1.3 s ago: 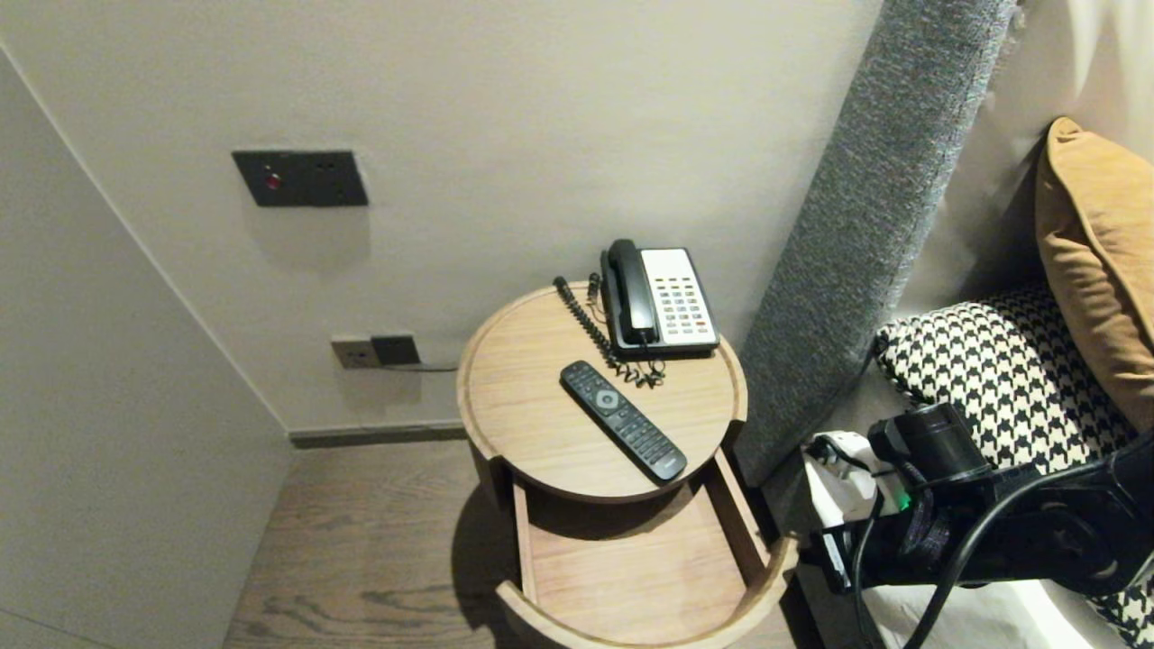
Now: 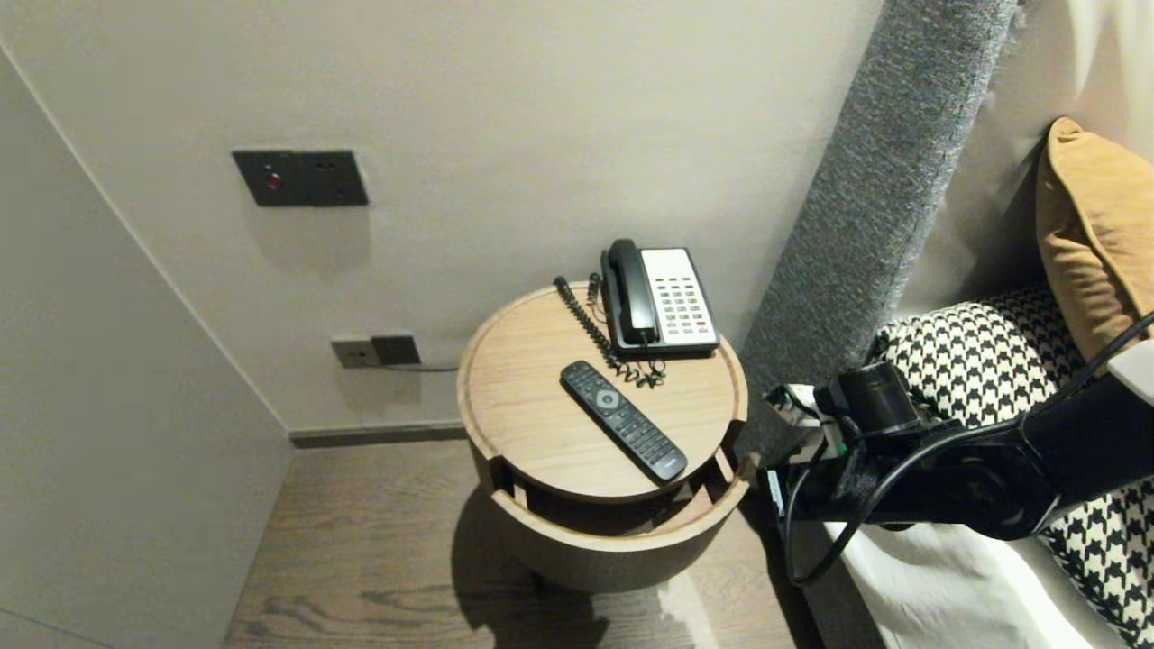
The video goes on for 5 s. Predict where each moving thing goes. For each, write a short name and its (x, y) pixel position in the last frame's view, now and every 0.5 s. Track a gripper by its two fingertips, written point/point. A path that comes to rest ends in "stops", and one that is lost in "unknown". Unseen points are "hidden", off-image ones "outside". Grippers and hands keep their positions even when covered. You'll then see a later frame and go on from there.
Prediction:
curved wooden drawer: (618, 499) (615, 483) (611, 474) stops
robot's right gripper: (743, 500)/(745, 500) (734, 487)/(736, 487) (730, 480)/(732, 480) (724, 469)/(726, 469) (731, 477)/(733, 477) (789, 473)/(792, 473) (930, 459)/(933, 459) (1077, 467)/(1081, 467) (1082, 575)/(1085, 574) outside outside

